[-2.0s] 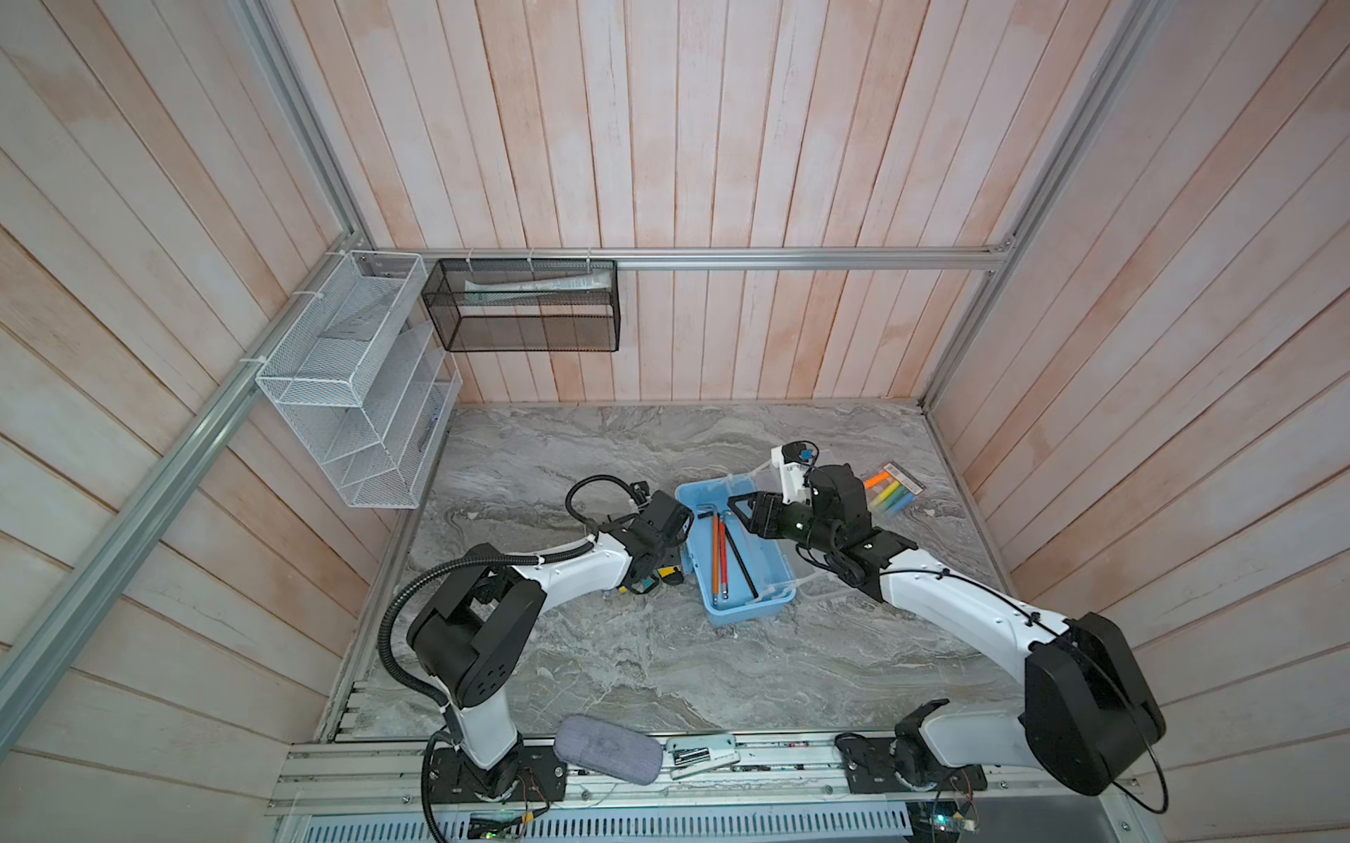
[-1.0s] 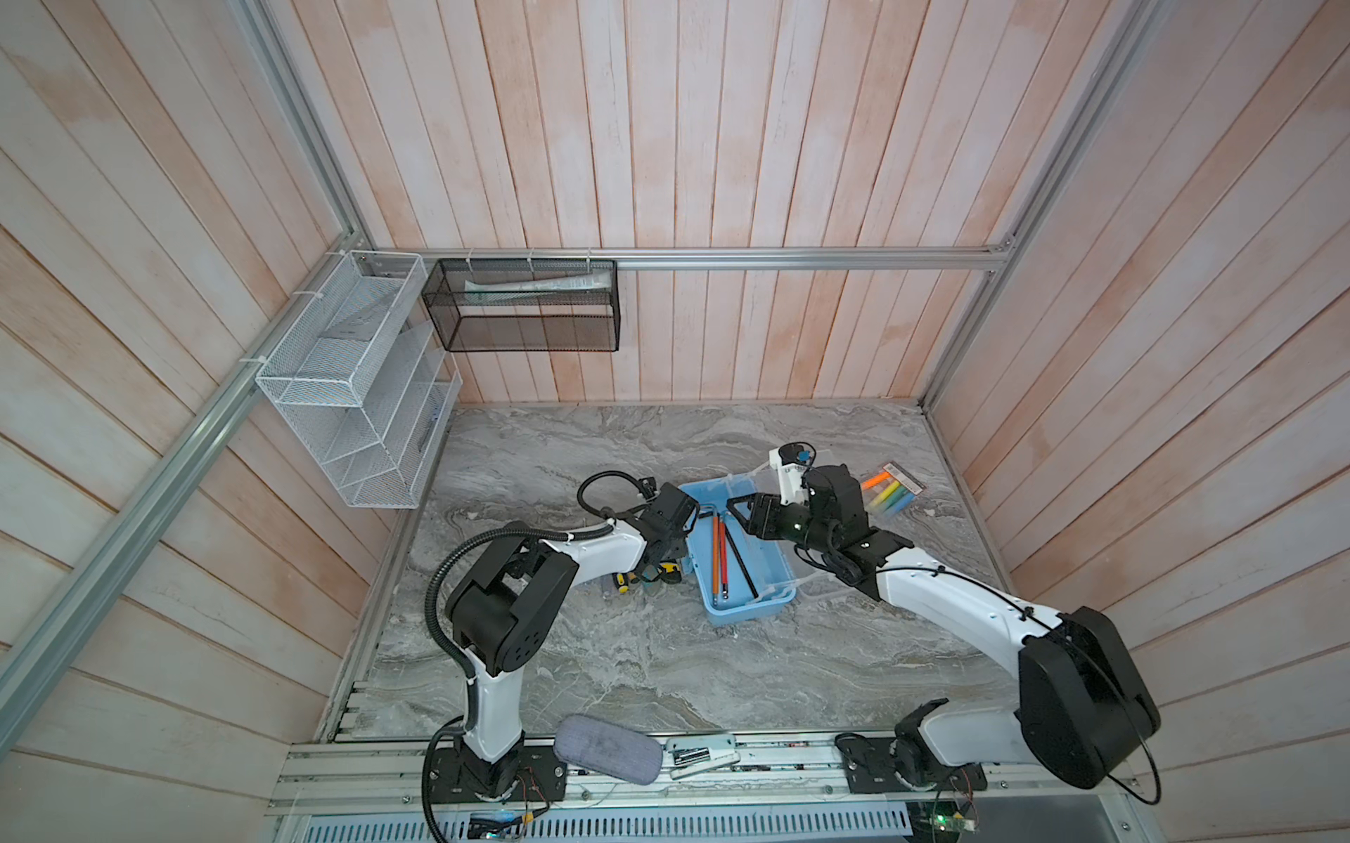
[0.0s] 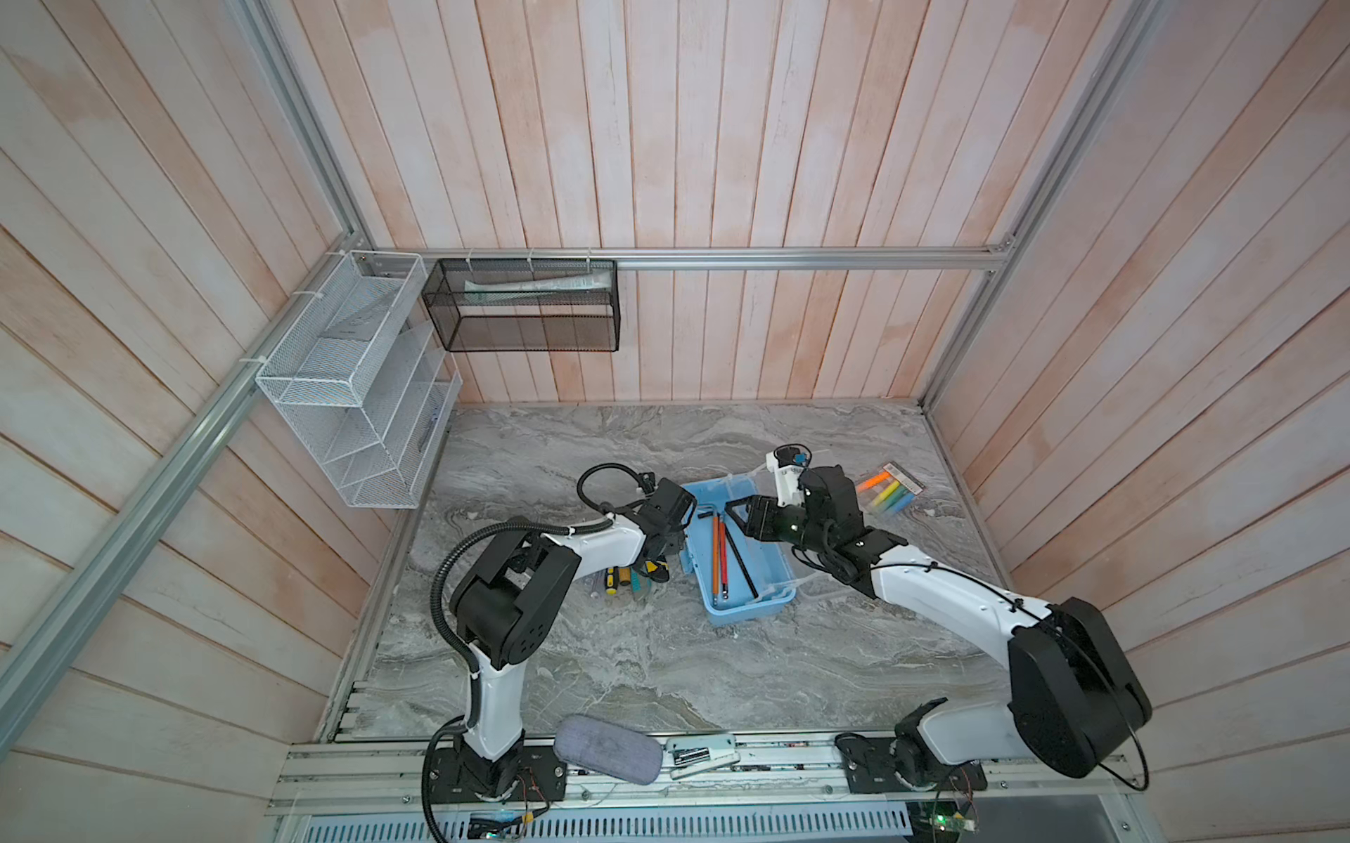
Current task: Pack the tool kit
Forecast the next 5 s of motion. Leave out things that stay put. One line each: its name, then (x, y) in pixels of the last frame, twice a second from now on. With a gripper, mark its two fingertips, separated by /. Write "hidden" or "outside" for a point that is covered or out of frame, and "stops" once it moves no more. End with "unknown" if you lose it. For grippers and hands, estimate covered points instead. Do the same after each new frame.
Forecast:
black and yellow utility knife: (654, 561) (654, 561) (654, 561) (655, 556) (675, 533) (739, 513) (761, 510) (771, 513) stops
robot's left gripper: (642, 536)/(660, 535) (644, 543)/(664, 543) (648, 545)/(666, 545) (643, 551)/(661, 550) (666, 518)/(683, 515) (735, 501)/(751, 497) (753, 504)/(768, 499) (763, 506)/(780, 500) (753, 506)/(772, 501) (657, 518)/(686, 517) (629, 555)/(656, 553)
robot's right gripper: (727, 505)/(744, 506) (726, 507)/(743, 508) (725, 507)/(742, 508) (725, 507)/(742, 508) (745, 482)/(761, 483) (780, 471)/(798, 474) (786, 482)/(804, 486) (782, 488)/(799, 491) (783, 489)/(800, 492) (735, 512)/(756, 510) (721, 524)/(741, 522)

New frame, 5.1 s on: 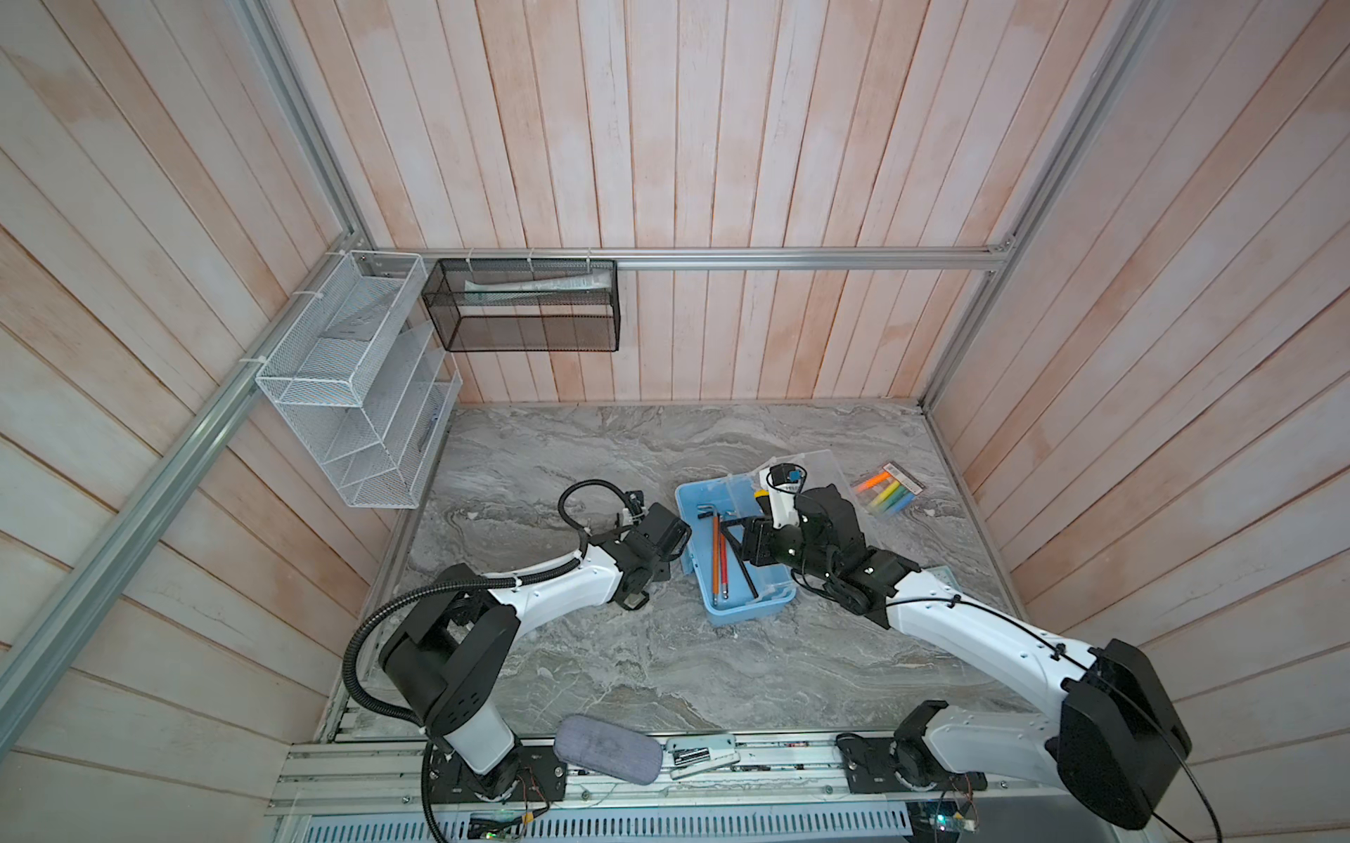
robot's left gripper: (628, 557)/(654, 556) (629, 564)/(654, 561) (629, 564)/(654, 562) (626, 571)/(651, 568) (627, 564)/(646, 562) (629, 562)/(643, 561) (636, 542)/(650, 539) (724, 519)/(737, 515) (754, 517)/(767, 512) stops
robot's right gripper: (721, 525)/(741, 523) (719, 526)/(739, 524) (719, 529)/(739, 527) (720, 528)/(739, 526) (721, 528)/(740, 526) (723, 526)/(742, 525) (733, 514)/(751, 514) (786, 483)/(803, 486) (796, 494)/(813, 497) stops

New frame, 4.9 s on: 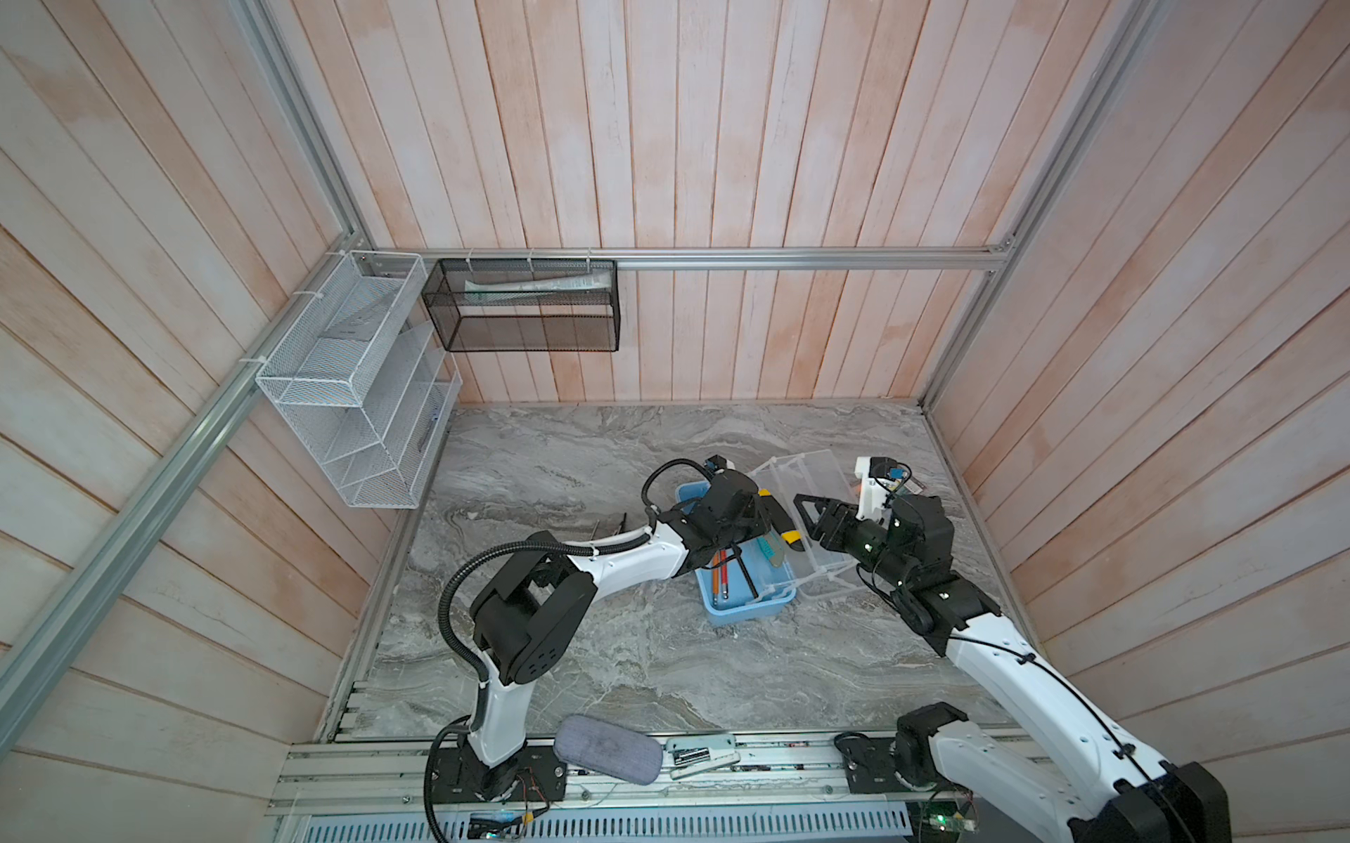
robot's left gripper: (753, 516)/(770, 510) (694, 476)/(720, 475) (601, 522)/(624, 521) (572, 543)/(586, 542) (576, 554)/(587, 553) (578, 554)/(585, 553) (574, 539)/(581, 538) (675, 486)/(682, 484) (781, 491)/(788, 488) (807, 505)/(813, 502) (815, 518)/(822, 515)
robot's right gripper: (796, 498)/(814, 502) (780, 505)/(798, 507) (708, 538)/(728, 534) (695, 542)/(713, 539) (693, 541)/(711, 538) (693, 541)/(711, 538) (703, 526)/(721, 525) (803, 481)/(820, 487) (846, 487)/(864, 495) (855, 496)/(873, 504) (853, 502)/(871, 509)

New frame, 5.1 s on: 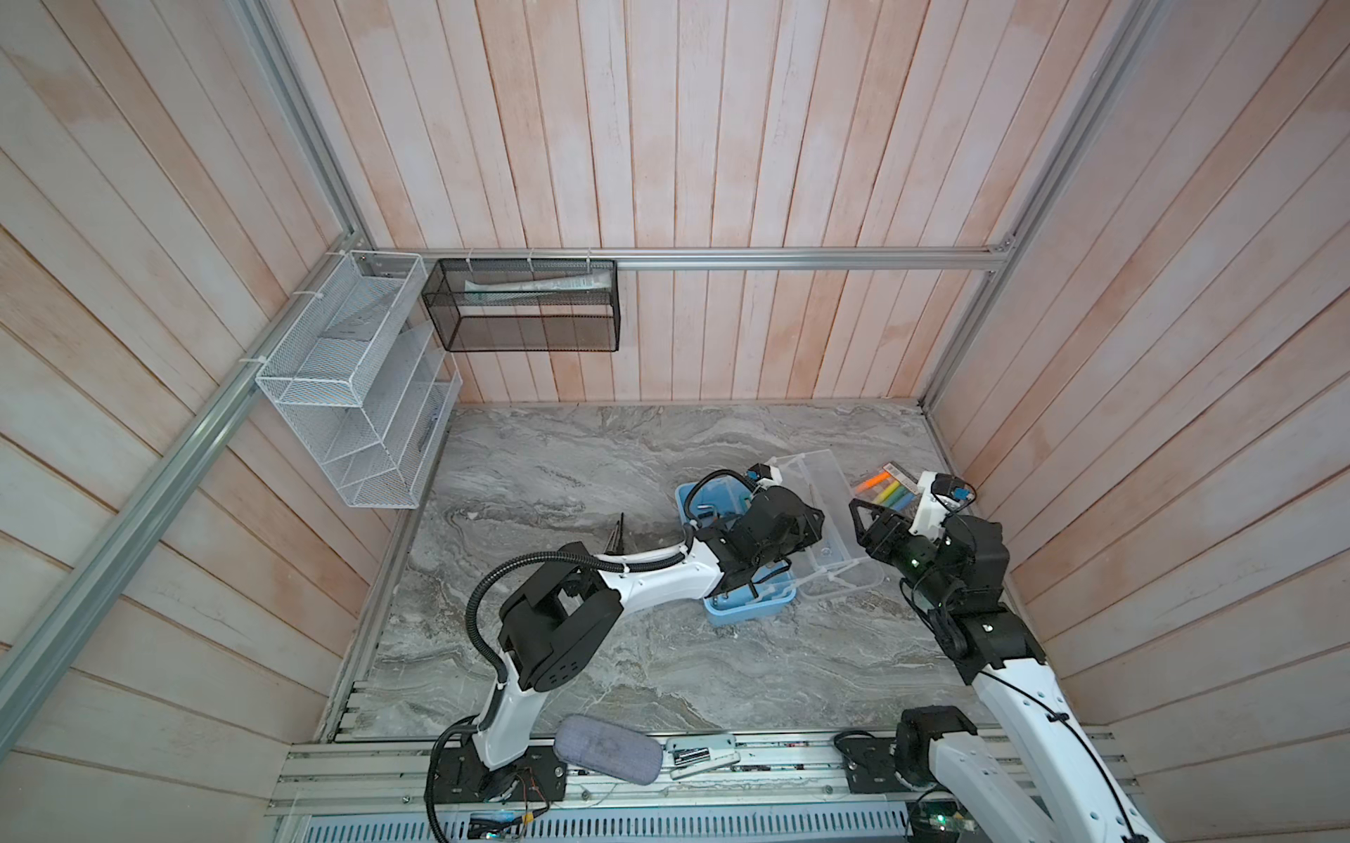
orange-handled screwdriver: (618, 552) (618, 552) (618, 552) hidden hidden hidden hidden (656, 491) (725, 474) (786, 483) (801, 495)
robot's left gripper: (811, 520)/(823, 515) (804, 512)/(820, 508) (690, 529)/(710, 530) (619, 560)/(631, 559) (614, 560)/(630, 558) (613, 567)/(628, 566) (617, 565)/(627, 565) (638, 527)/(648, 526) (727, 494)/(737, 492) (792, 504)/(801, 500) (812, 519)/(820, 514)
robot's right gripper: (853, 503)/(871, 510) (849, 504)/(867, 511) (792, 508)/(812, 508) (752, 525)/(772, 524) (750, 522)/(769, 522) (749, 521)/(768, 521) (750, 519)/(769, 519) (767, 504)/(786, 505) (819, 485)/(838, 489) (839, 485)/(857, 490) (849, 494)/(868, 499)

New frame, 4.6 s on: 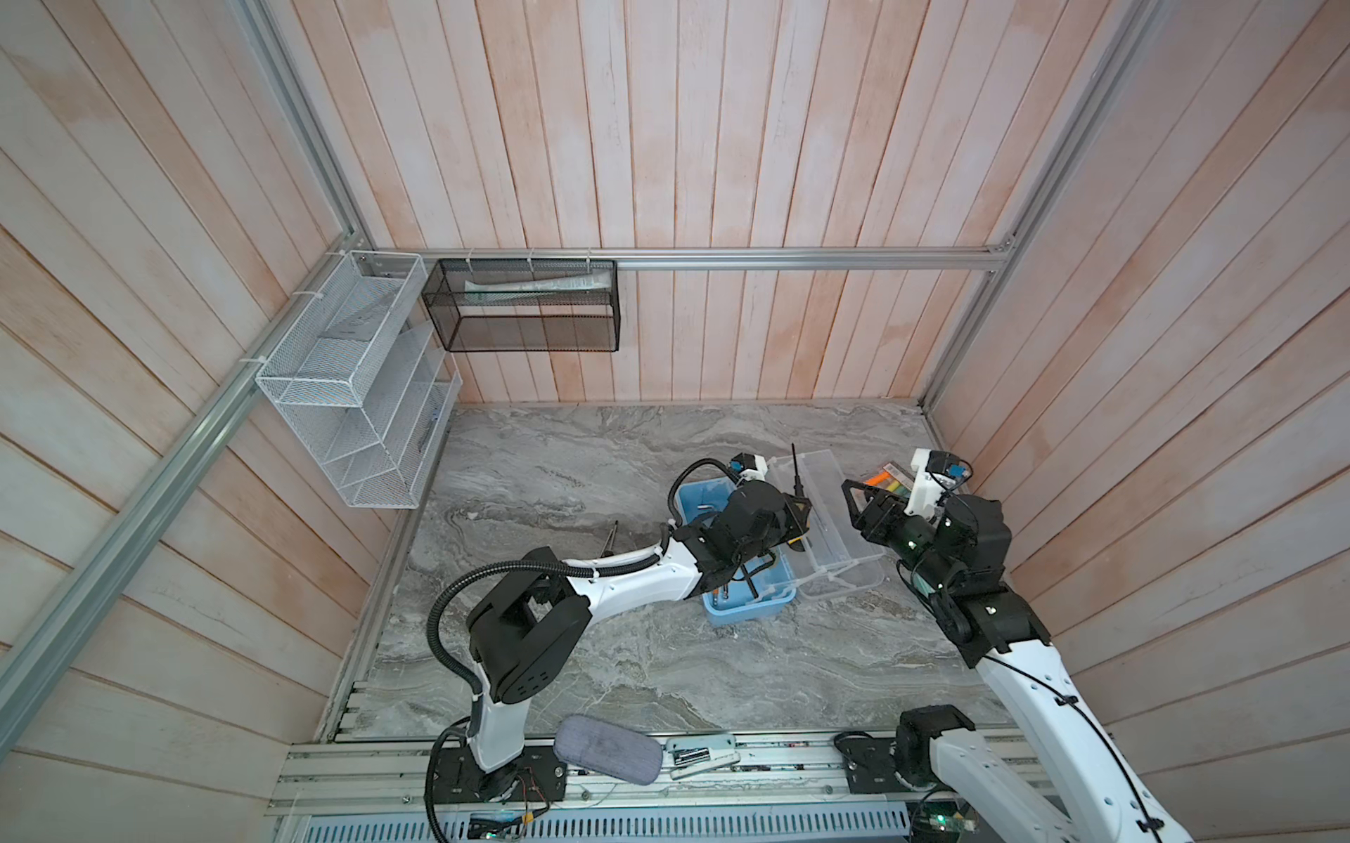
orange-handled screwdriver: (797, 487) (802, 497) (806, 508) stops
robot's left gripper: (800, 507)/(809, 503) (811, 521)/(820, 516) (811, 526)/(821, 520) (808, 523)/(822, 516) (722, 467)/(755, 463) (632, 521)/(668, 522) (583, 542)/(612, 539) (599, 555)/(615, 553) (601, 567)/(614, 566) (613, 560)/(621, 559) (678, 502)/(686, 501)
robot's right gripper: (845, 485)/(863, 490) (850, 495)/(868, 500) (850, 499)/(870, 505) (849, 499)/(870, 505) (816, 501)/(839, 505) (713, 553)/(743, 546) (699, 551)/(727, 545) (696, 549)/(723, 543) (697, 547)/(724, 542) (706, 543)/(733, 539) (750, 510)/(777, 509)

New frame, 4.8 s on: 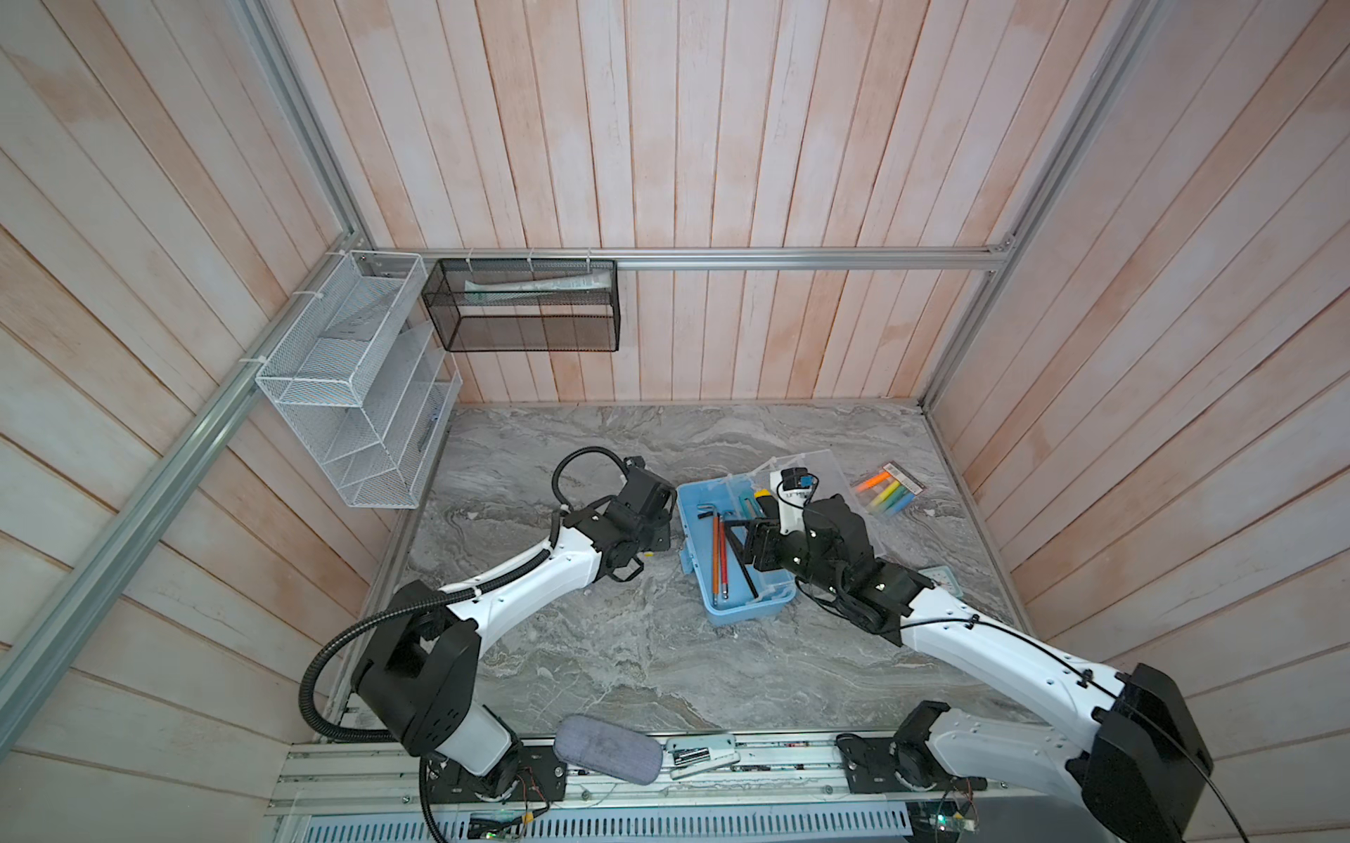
black and yellow screwdriver: hidden hidden (812, 495) (826, 491) (829, 492) (830, 498) (834, 499) (840, 504) stops
robot's left gripper: (645, 524)/(654, 524) (738, 491)/(747, 491) (793, 505)/(801, 504) (827, 500)/(833, 497) (828, 496)/(834, 492) (827, 504)/(833, 500) (832, 504)/(839, 499) (833, 505)/(843, 497) (739, 483)/(754, 476) (576, 514)/(600, 502) (506, 551)/(525, 531)
robot's right gripper: (725, 524)/(751, 522) (794, 497)/(820, 501) (832, 497)/(858, 503) (843, 499)/(869, 506) (844, 503)/(870, 510) (844, 508)/(870, 515) (843, 510)/(869, 516) (842, 511)/(868, 517) (811, 493)/(837, 497) (682, 503)/(713, 499) (599, 519)/(627, 518)

